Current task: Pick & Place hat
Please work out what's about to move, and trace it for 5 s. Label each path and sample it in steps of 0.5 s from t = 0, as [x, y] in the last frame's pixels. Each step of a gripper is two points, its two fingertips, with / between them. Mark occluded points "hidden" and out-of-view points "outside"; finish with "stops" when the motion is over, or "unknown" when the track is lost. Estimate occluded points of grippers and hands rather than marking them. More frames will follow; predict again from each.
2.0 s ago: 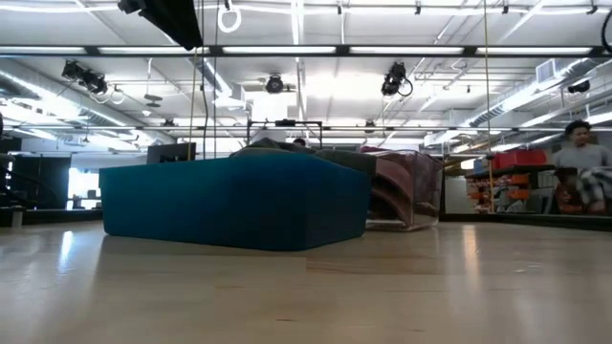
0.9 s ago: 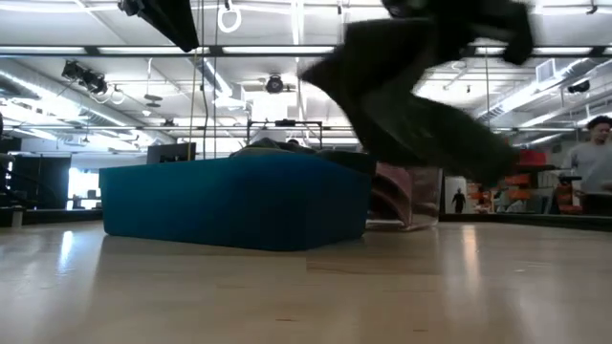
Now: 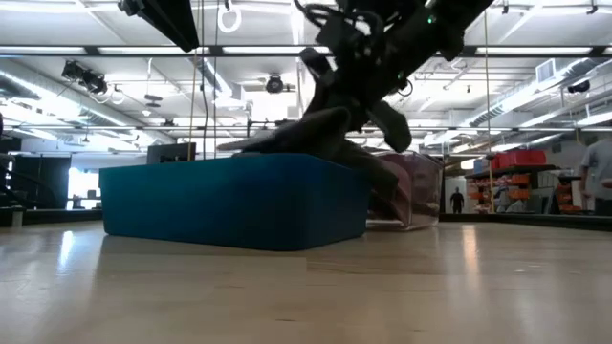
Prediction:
dark green hat: [320, 152] [311, 152] [308, 150] [307, 149] [305, 147] [302, 144] [295, 147] [290, 148] [295, 141] [299, 149] [310, 154]
blue plastic bin: [236, 201] [225, 201] [223, 201] [224, 201] [228, 201] [232, 201] [240, 201] [247, 202] [248, 202] [248, 202] [255, 202]
robot's left gripper: [190, 51]/[197, 48] [191, 51]/[197, 47] [206, 68]/[210, 67] [209, 132]/[209, 132] [206, 179]/[206, 179] [201, 181]/[201, 181] [194, 180]/[194, 180] [187, 185]/[187, 185] [174, 134]/[174, 134] [181, 100]/[181, 100] [182, 97]/[182, 97]
robot's right gripper: [295, 141]/[295, 141] [276, 137]/[273, 133] [302, 96]/[297, 92] [353, 152]/[353, 151] [373, 161]/[373, 161] [368, 160]/[368, 160] [318, 163]/[318, 163] [344, 170]/[344, 170] [317, 69]/[317, 69] [285, 154]/[285, 154] [294, 174]/[294, 174]

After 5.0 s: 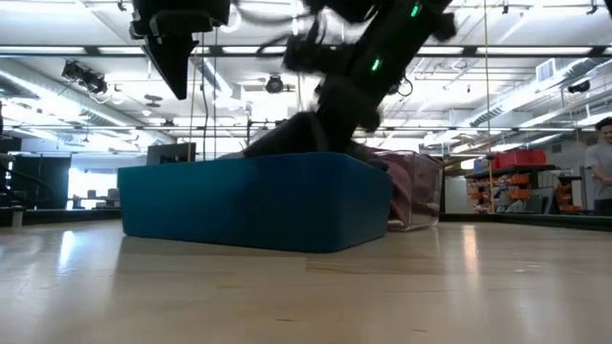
robot's left gripper: [182, 97]/[182, 97] [167, 33]/[167, 33] outside outside [139, 23]/[139, 23] [147, 56]/[147, 56] [150, 70]/[150, 70] stops
robot's right gripper: [294, 174]/[294, 174] [360, 14]/[359, 16] outside outside/[472, 1] [486, 25]/[486, 26] [487, 54]/[487, 55] [484, 81]/[484, 81] stops

